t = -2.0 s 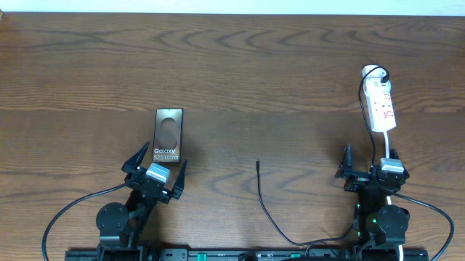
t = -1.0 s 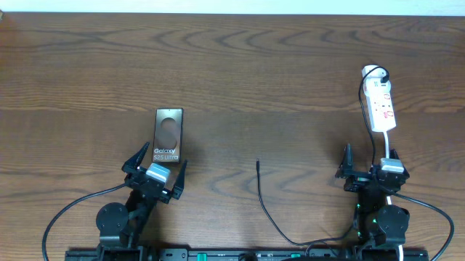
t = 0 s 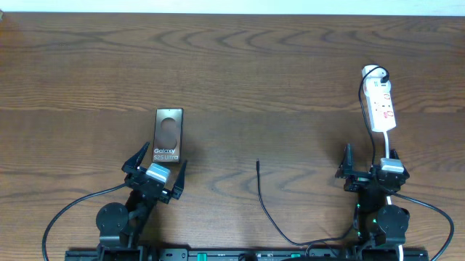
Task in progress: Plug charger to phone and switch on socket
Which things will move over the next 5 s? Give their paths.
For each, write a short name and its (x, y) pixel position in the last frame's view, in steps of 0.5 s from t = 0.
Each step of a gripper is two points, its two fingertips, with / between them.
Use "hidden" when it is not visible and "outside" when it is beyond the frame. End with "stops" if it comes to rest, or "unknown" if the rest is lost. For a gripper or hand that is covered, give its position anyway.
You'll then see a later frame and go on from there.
robot's left gripper: (151, 145)/(185, 162) (151, 145)/(185, 162) (151, 145)/(185, 162) (151, 145)/(185, 162) (151, 145)/(185, 162) (148, 146)/(182, 160) (137, 117)/(175, 131) (128, 101)/(167, 106) (137, 107)/(172, 107) (150, 112)/(166, 112) (141, 108)/(176, 107)

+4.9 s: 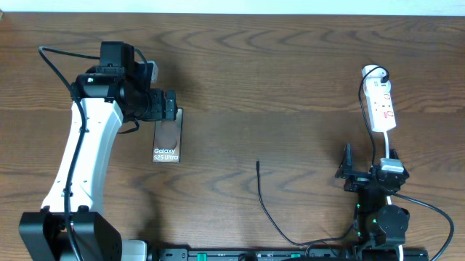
robot's left gripper: (141, 110)/(176, 109) (137, 118)/(172, 116) (144, 128)/(177, 126) (149, 127)/(181, 128) (149, 136)/(181, 138) stops

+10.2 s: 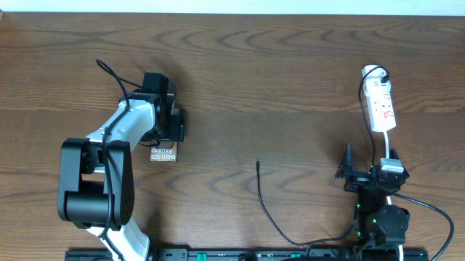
Galaxy S25 Ultra phone: (165, 135) (165, 135) (165, 135) (165, 135) (165, 135) (165, 135) (165, 135) (170, 133) (178, 123) (195, 118) (206, 118)
robot's left gripper: (154, 136)/(179, 137) (155, 135)/(178, 136) (155, 135)/(178, 136) (155, 135)/(178, 136) (155, 135)/(178, 136) (155, 135)/(178, 136) (155, 135)/(178, 136) (156, 136)/(179, 137) (169, 123)/(191, 120) (190, 123)/(206, 107) (210, 127)/(217, 102)

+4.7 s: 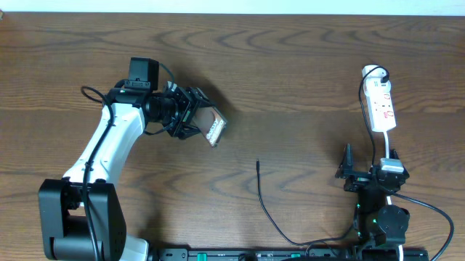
Galaxy S25 Ultra phone: (204, 119) (208, 117) (211, 116) (211, 116) (203, 120) (172, 139) (169, 142) stops
robot's left gripper: (203, 126)/(214, 104) (214, 128)/(218, 101) (214, 127)/(218, 100) (214, 127)/(218, 100) (209, 127)/(213, 100) (163, 150)/(173, 127) (154, 152)/(164, 129) (156, 153)/(166, 131) (159, 155)/(170, 132) stops
robot's right gripper: (348, 146)/(390, 150) (348, 146)/(389, 150) (348, 146)/(390, 150) (348, 146)/(390, 150) (348, 146)/(389, 150) (348, 146)/(389, 150) (348, 146)/(389, 150) (348, 146)/(390, 150) (341, 145)/(380, 147) (330, 146)/(357, 135) (298, 107)/(311, 102)

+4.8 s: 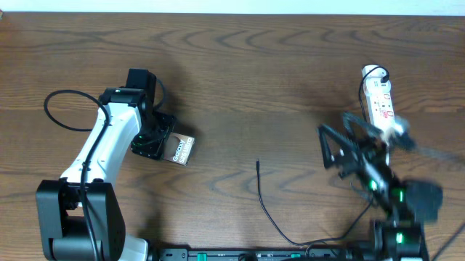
Galaxy S25 Ultra phone: (169, 144) (169, 144) (170, 144) (174, 145) (188, 145) (195, 146) (197, 146) (198, 146) stops
robot's left gripper: (159, 155)/(170, 132) (159, 155)/(170, 132) (161, 155)/(168, 132) (170, 155)/(175, 131) (187, 156)/(193, 132) (190, 156)/(196, 132) (192, 157)/(198, 133) (192, 157)/(198, 133) (194, 157)/(201, 133) stops
robot's right gripper: (318, 124)/(339, 113) (268, 99)/(274, 109) (221, 125)/(231, 138) (192, 146)/(208, 153) (190, 146)/(207, 152) (194, 147)/(204, 151) (195, 147)/(202, 150) (196, 148)/(201, 150) (198, 148)/(201, 150) stops

